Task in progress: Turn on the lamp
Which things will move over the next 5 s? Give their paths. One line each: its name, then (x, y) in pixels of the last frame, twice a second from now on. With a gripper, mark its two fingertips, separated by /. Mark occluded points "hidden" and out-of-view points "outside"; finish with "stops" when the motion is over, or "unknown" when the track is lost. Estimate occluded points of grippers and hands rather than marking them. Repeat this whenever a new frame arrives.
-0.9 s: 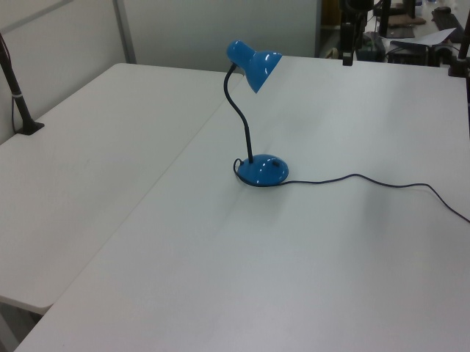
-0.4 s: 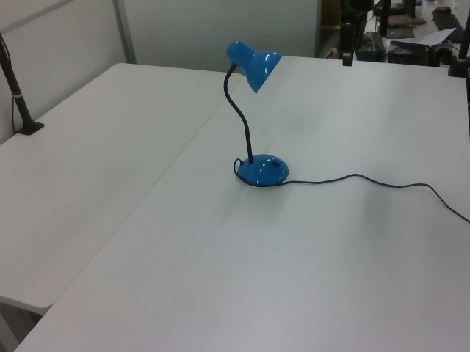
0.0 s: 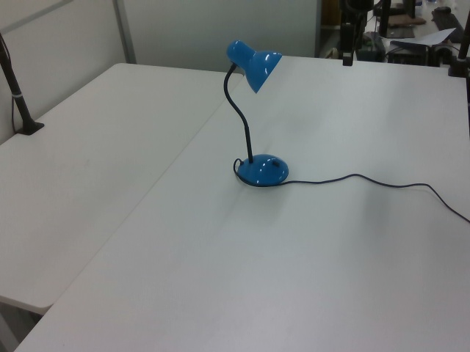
gripper: (357, 49)/(348, 65) (355, 56)/(351, 65) (353, 61)/(353, 61) (352, 63)/(352, 63) (350, 68)/(350, 69) (345, 81)/(345, 81) (342, 89)/(342, 90) (332, 101)/(332, 101) (311, 126)/(311, 127) (291, 141)/(291, 141) (276, 153)/(276, 153)

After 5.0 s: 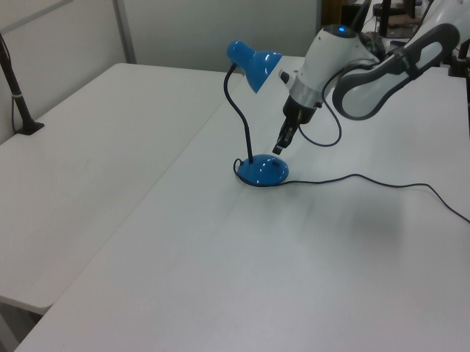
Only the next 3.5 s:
gripper: (277, 152)/(277, 152) (274, 159)/(274, 159) (273, 161)/(273, 161) (272, 161)/(272, 162) (273, 157)/(272, 158) (296, 148)/(296, 149) (322, 122)/(322, 124) (343, 74)/(339, 86)

